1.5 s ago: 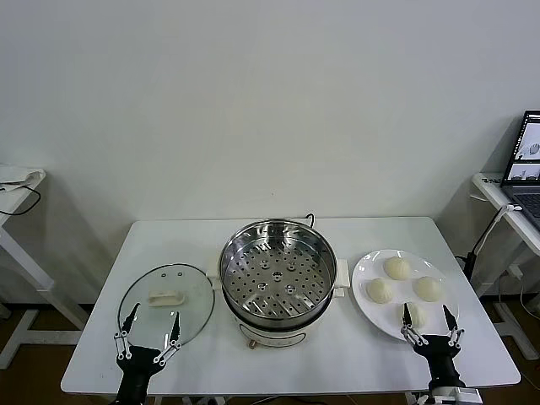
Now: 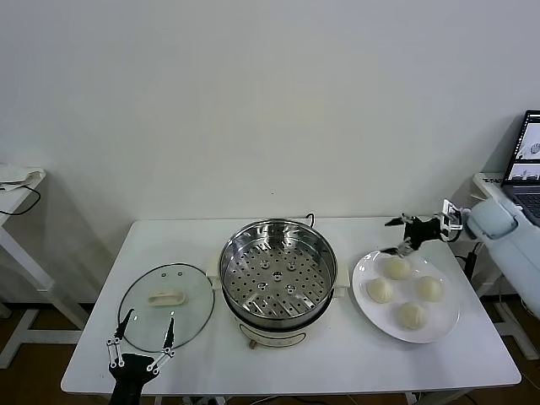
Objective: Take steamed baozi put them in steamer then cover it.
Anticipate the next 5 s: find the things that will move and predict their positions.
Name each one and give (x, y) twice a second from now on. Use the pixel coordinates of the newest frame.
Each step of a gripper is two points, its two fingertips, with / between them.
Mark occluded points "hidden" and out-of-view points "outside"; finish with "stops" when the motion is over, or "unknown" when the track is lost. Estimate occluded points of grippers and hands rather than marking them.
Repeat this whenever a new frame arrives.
white baozi: (397, 268) (397, 268) (397, 268) (395, 268) (382, 235) (325, 218) (294, 238) (282, 246) (275, 250) stops
robot's right gripper: (394, 236)/(393, 263) (410, 251)/(416, 278) (402, 252)/(409, 278) (399, 255)/(404, 277) (373, 215)/(386, 236) (303, 212)/(329, 224) (277, 239)/(304, 243) (262, 245)/(291, 249) (287, 219)/(316, 235) (368, 228)/(384, 255) (379, 263)/(390, 290)

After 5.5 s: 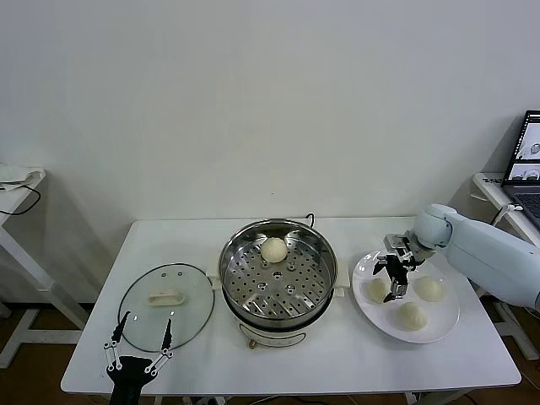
white baozi: (380, 290) (380, 290) (369, 253) (324, 262) (280, 270) (245, 277) stops
robot's right gripper: (378, 275)/(387, 302) (380, 276)/(387, 298) (359, 233)/(370, 255) (290, 235)/(305, 257) (252, 256)/(264, 278) (241, 265)/(252, 288) (275, 233)/(291, 263) (378, 238)/(395, 267) (404, 283)/(423, 312) (408, 296)/(425, 325) (410, 300)/(425, 327)

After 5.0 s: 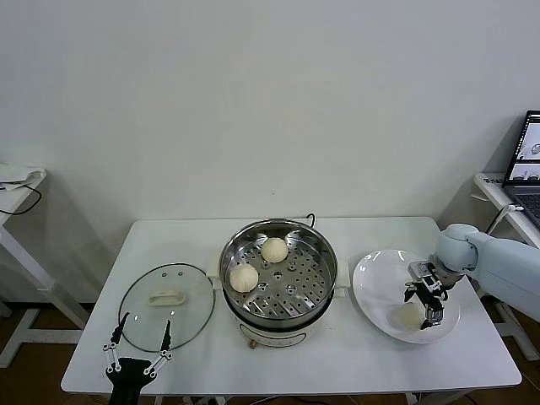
white baozi: (412, 316) (370, 296) (329, 277) (295, 267) (288, 294) (285, 298) stops
robot's right gripper: (410, 300)/(425, 327) (405, 284)/(418, 306) (331, 226)/(353, 242) (282, 270)/(308, 273) (276, 295)/(302, 290) (269, 298)/(302, 291) (310, 235)/(342, 251) (411, 230)/(428, 257) (429, 266)/(441, 293) (431, 274)/(441, 301) (429, 272)/(438, 294)

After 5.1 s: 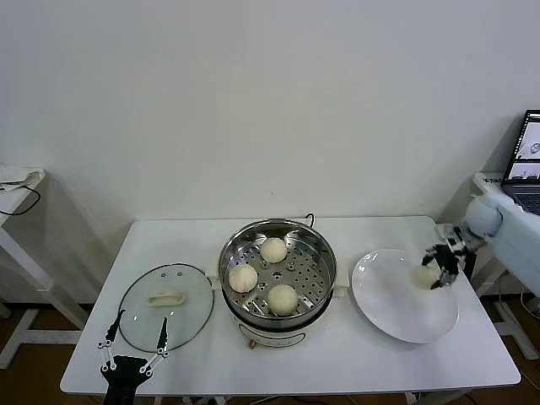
white baozi: (425, 277) (368, 231) (318, 246) (306, 259) (308, 264) stops
robot's left gripper: (121, 309)/(165, 316) (123, 305)/(168, 312) (121, 303)/(166, 311) (117, 302)/(163, 310) (116, 303)/(161, 310) (112, 296)/(158, 303) (105, 267)/(148, 276) (129, 274)/(155, 290) (157, 290)/(168, 309) (157, 286)/(165, 304) (156, 275)/(163, 293)
robot's right gripper: (423, 260)/(433, 283) (360, 216)/(375, 239) (312, 235)/(327, 258) (305, 248)/(318, 269) (305, 249)/(321, 274) (288, 237)/(303, 267) (289, 159)/(272, 192) (372, 179)/(340, 191) (400, 227)/(367, 229) (403, 247)/(370, 247) (402, 254)/(370, 253)

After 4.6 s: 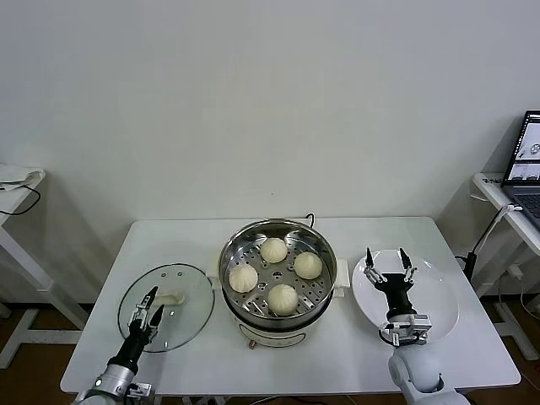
glass lid with cream handle: (166, 307) (166, 307) (166, 307) (166, 307) (162, 304) (144, 279) (164, 241) (243, 237) (270, 254) (276, 263) (278, 266)
robot's left gripper: (157, 285)/(164, 303) (156, 274)/(163, 292) (158, 271)/(166, 289) (161, 275)/(166, 286) (163, 280)/(164, 283) (135, 257)/(136, 259) (146, 195)/(149, 198) (235, 201)/(237, 205) (264, 218)/(265, 222) (274, 226)/(274, 229) (277, 229)/(277, 233)
robot's right gripper: (403, 248)/(370, 248) (403, 254)/(370, 254) (403, 255)/(371, 254) (407, 252)/(374, 251) (408, 250)/(375, 249) (410, 251)/(376, 249) (418, 254)/(384, 251) (427, 258)/(394, 255) stops

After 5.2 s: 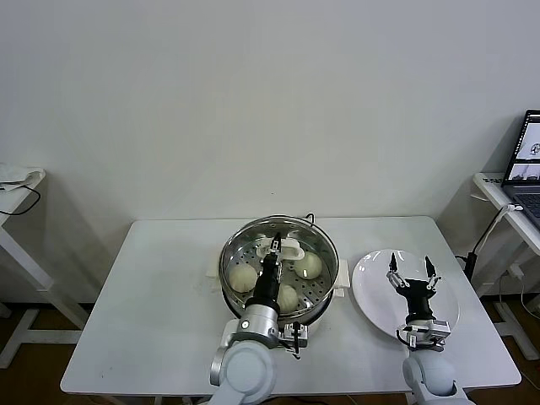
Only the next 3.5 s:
robot's left gripper: (279, 230)/(280, 233) (279, 231)/(279, 235) (279, 232)/(279, 236) (278, 234)/(278, 237) (278, 229)/(278, 240) (276, 226)/(278, 251) (238, 227)/(249, 253) (157, 214)/(196, 231)

